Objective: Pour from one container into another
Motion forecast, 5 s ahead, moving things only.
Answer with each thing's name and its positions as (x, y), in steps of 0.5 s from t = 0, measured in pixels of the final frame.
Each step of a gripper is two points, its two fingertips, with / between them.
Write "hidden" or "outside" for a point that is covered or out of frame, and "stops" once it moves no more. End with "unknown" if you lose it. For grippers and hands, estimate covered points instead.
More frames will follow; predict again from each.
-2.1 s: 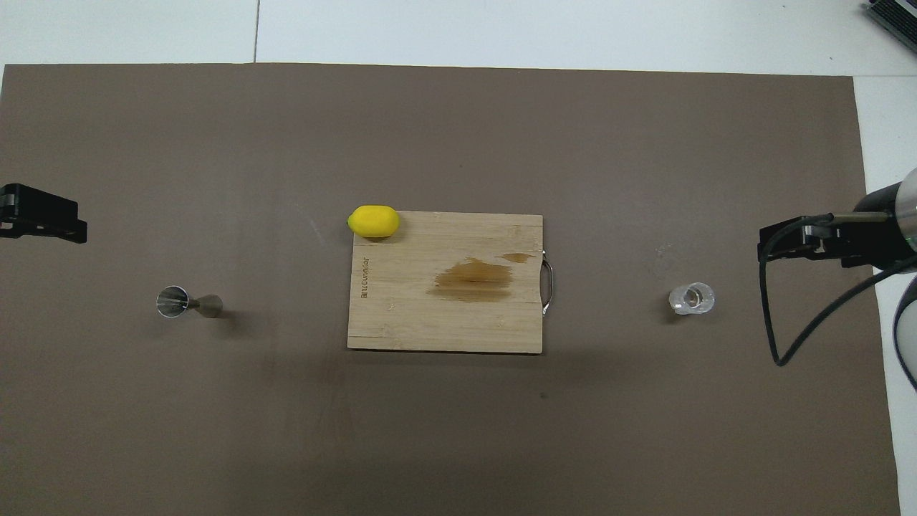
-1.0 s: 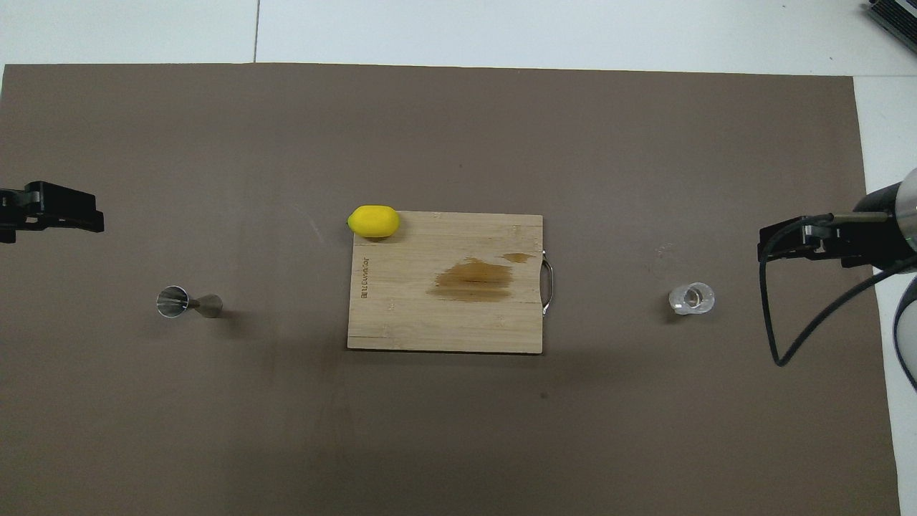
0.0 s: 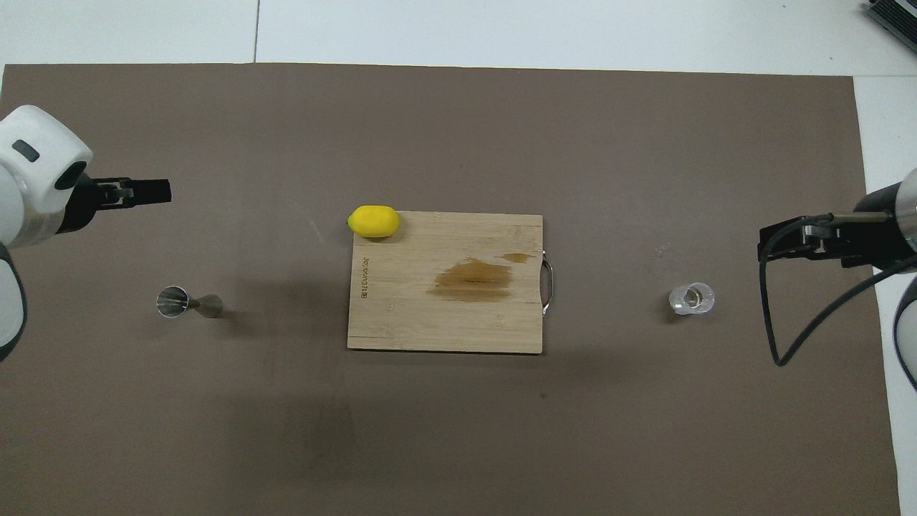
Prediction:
robot's left gripper: (164, 188)/(97, 191) (219, 173)/(163, 159) (183, 177)/(136, 148) (142, 200)/(115, 183) (118, 236)/(104, 208) (108, 281)/(119, 242) (118, 312)/(135, 258) (125, 324)/(146, 267) (123, 332)/(142, 272) (123, 329)/(140, 269) (131, 326)/(145, 269)

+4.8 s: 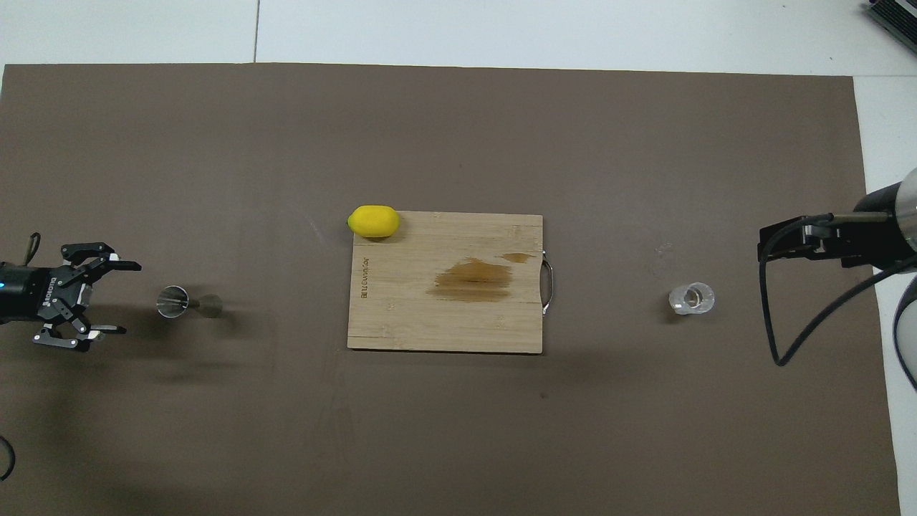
metal jigger: (188, 302) (188, 302) (188, 302) (188, 302) (188, 302) (188, 302) (195, 297) (217, 287) (278, 288) (369, 291) (435, 281)
robot's left gripper: (123, 326)/(137, 269) (134, 329)/(148, 272) (149, 334)/(166, 278) (154, 327)/(167, 271) (166, 333)/(177, 278) (172, 323)/(179, 278) (176, 311)/(180, 281) (210, 299)/(216, 268) (276, 308)/(284, 275) (364, 306)/(367, 273) (439, 294)/(436, 263)

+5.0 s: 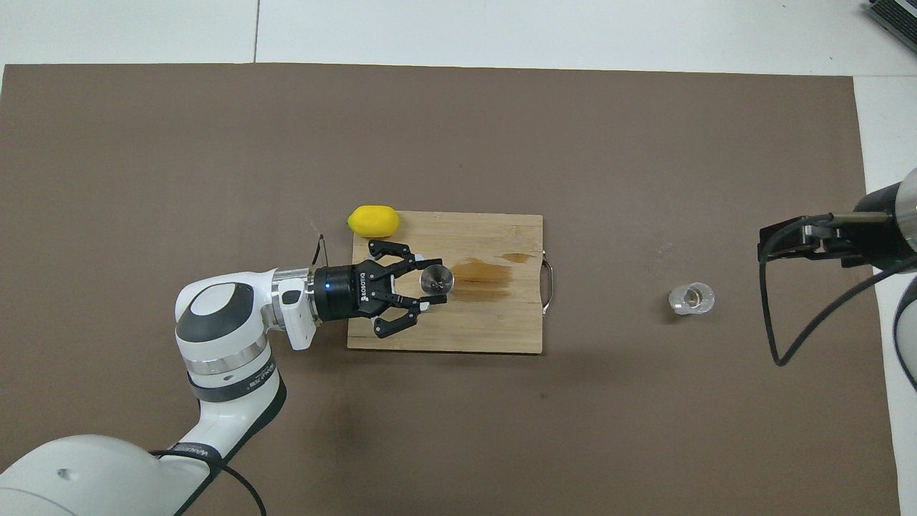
metal jigger: (438, 281) (479, 267) (488, 267) stops
robot's left gripper: (442, 293)/(438, 262) (491, 276)/(482, 246) (506, 273)/(496, 245) (502, 285)/(485, 236) (457, 286)/(444, 232) (352, 296)/(351, 238) (197, 301)/(211, 240) (103, 279)/(123, 212) (48, 272)/(68, 200) (83, 254)/(68, 185) (114, 249)/(61, 205)
robot's right gripper: (843, 256)/(765, 252) (843, 256)/(765, 252) (843, 256)/(765, 252) (843, 256)/(765, 252) (854, 255)/(778, 248) (823, 269)/(759, 230) (778, 283)/(746, 224) (752, 294)/(735, 239) (731, 305)/(718, 254) (711, 315)/(701, 267) (696, 319)/(687, 275)

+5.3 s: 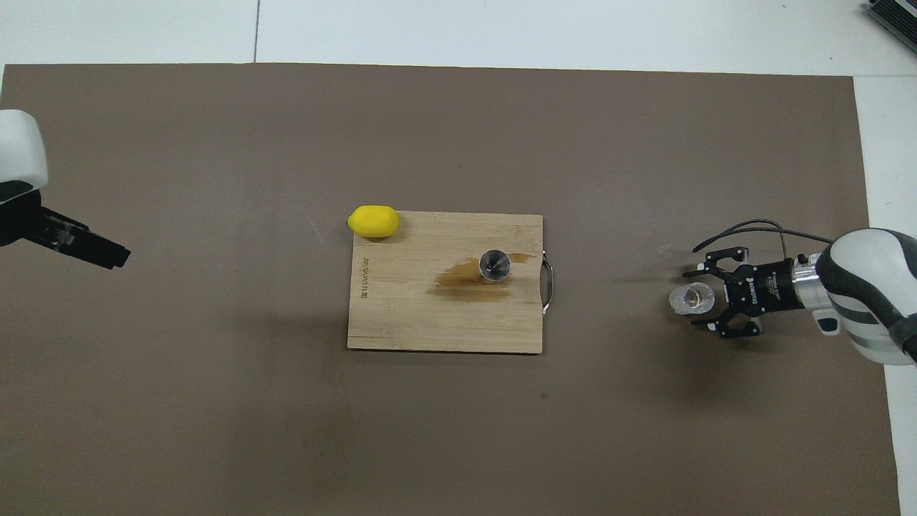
small clear glass: (691, 298) (691, 293) (653, 277) (599, 259) (547, 240) (533, 244) (527, 252) (521, 256) hidden hidden hidden
robot's left gripper: (119, 255)/(55, 228) (123, 248)/(51, 237) (111, 248)/(35, 238) (92, 244)/(14, 237) (94, 245)/(17, 238) (92, 248)/(15, 242) (94, 252)/(18, 245) (88, 254)/(11, 247) stops
robot's right gripper: (693, 319)/(685, 276) (687, 307)/(682, 281) (651, 293)/(647, 265) (591, 267)/(591, 238) (546, 259)/(546, 229) (545, 258)/(540, 228) (543, 260)/(534, 230) (539, 263)/(528, 234) stops

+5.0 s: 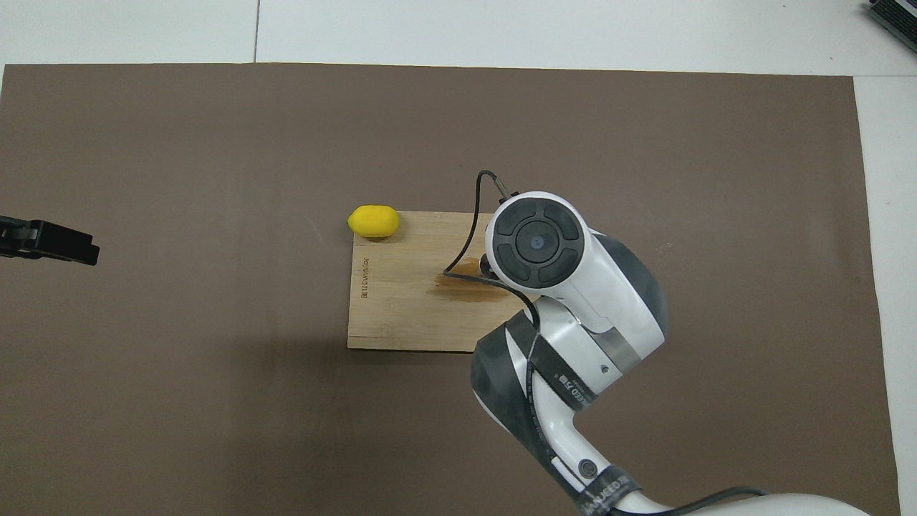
small clear glass: hidden (519, 254) (524, 244) (539, 232) (610, 247) (674, 273) (683, 282) stops
robot's right gripper: (540, 259)/(527, 230) (535, 262)/(525, 232) (533, 260)/(527, 229) (559, 248)/(558, 218) (636, 260)/(635, 232) (668, 288)/(666, 261) (685, 297)/(682, 260) (727, 295)/(724, 243) (743, 293)/(718, 243) (747, 270)/(690, 244) (826, 248)/(751, 234)

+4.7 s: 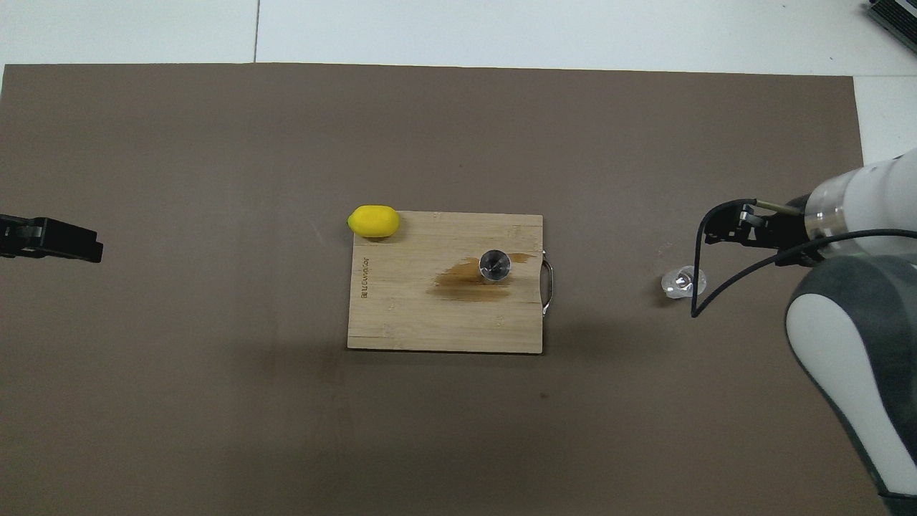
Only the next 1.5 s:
robot's right gripper: (777, 255)/(713, 236) (839, 255)/(761, 241) (849, 251)/(769, 249) (849, 251)/(770, 249)

